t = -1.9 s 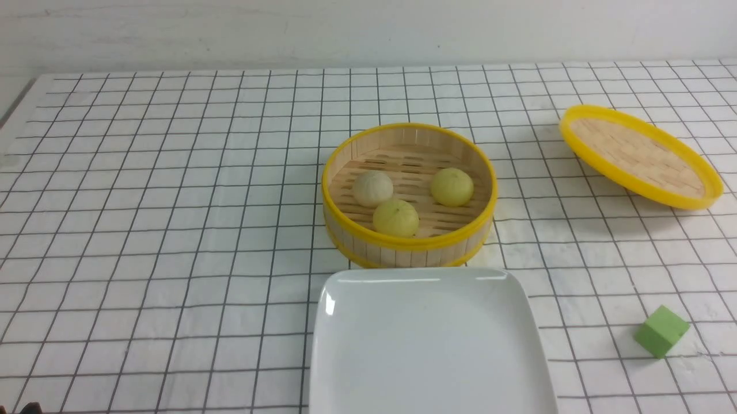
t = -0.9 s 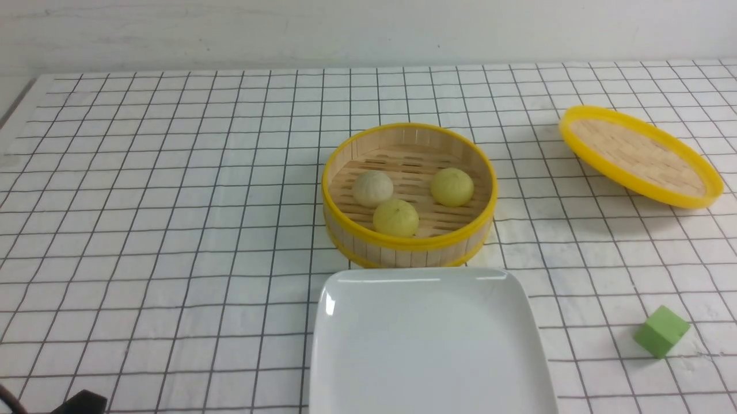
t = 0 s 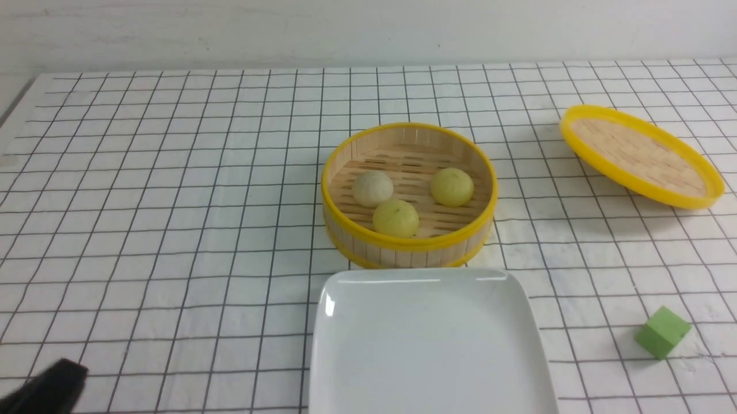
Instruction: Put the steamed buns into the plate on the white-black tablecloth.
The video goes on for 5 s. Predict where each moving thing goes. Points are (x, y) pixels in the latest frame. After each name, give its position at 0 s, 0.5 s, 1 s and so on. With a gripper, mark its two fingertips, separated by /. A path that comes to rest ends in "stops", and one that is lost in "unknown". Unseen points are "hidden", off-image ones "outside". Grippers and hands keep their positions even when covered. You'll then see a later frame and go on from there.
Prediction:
yellow steamed bun: (451, 186) (451, 186) (451, 186) (453, 186) (464, 184) (481, 318) (486, 350) stops
robot's left gripper: (68, 388)/(71, 375) (93, 396)/(93, 396) (148, 376)/(149, 376) (147, 377)/(150, 376) (141, 385)/(147, 383) (138, 393)/(146, 392) (135, 381)/(146, 379) (151, 405)/(152, 405) (268, 275)/(272, 274) (359, 189)/(395, 186) (382, 218)/(398, 217)
robot's right gripper: outside outside (550, 275)/(563, 273) (444, 179)/(468, 171) (462, 171)/(463, 170) (487, 311)/(489, 309) (485, 341)/(508, 325) (666, 351)/(666, 351) outside outside (721, 410)/(724, 408)

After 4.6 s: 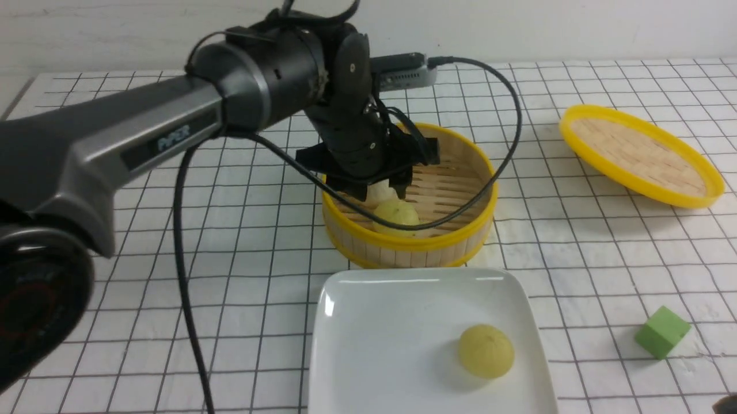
yellow steamed bun: (395, 220) (395, 220) (355, 75) (371, 306) (366, 329) stops
white steamed bun: (373, 189) hidden (373, 189) (373, 189) hidden (373, 189) (385, 167) (379, 247) (370, 353) (368, 398) (372, 402)
robot's left gripper: (367, 192)/(402, 190) (386, 214)/(392, 214) (353, 59)/(356, 59) (371, 289)/(374, 289) (364, 277)/(400, 276) (363, 177)/(398, 177) (375, 177)/(378, 177) (378, 184)/(381, 185) (361, 382)/(387, 396) (360, 338)/(401, 359) (367, 330)/(403, 348)
robot's right gripper: outside (722, 408)/(725, 406) (723, 406)/(726, 404) (722, 407)/(728, 403) (722, 407)/(730, 402) (721, 408)/(730, 401) (721, 408)/(731, 401) (725, 406)/(736, 399) (728, 407)/outside outside outside

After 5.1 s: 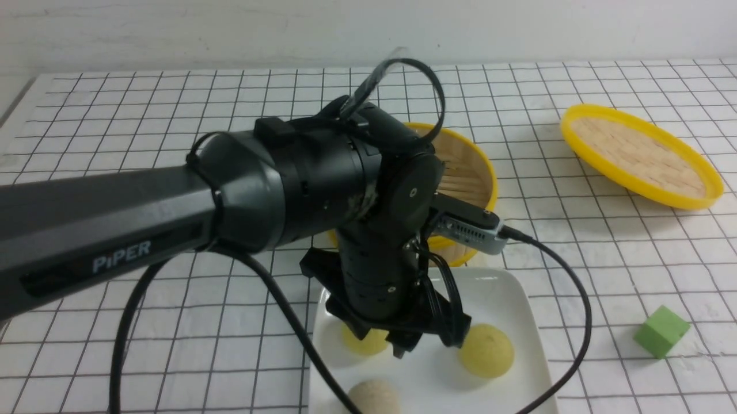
robot's left gripper: (369, 331)/(402, 347) (375, 334)/(396, 344) (380, 341)/(380, 341) (387, 343)/(387, 343) (324, 258)/(324, 258) (111, 325)/(111, 325) (181, 355)/(182, 355) (169, 367)/(172, 367) outside outside outside

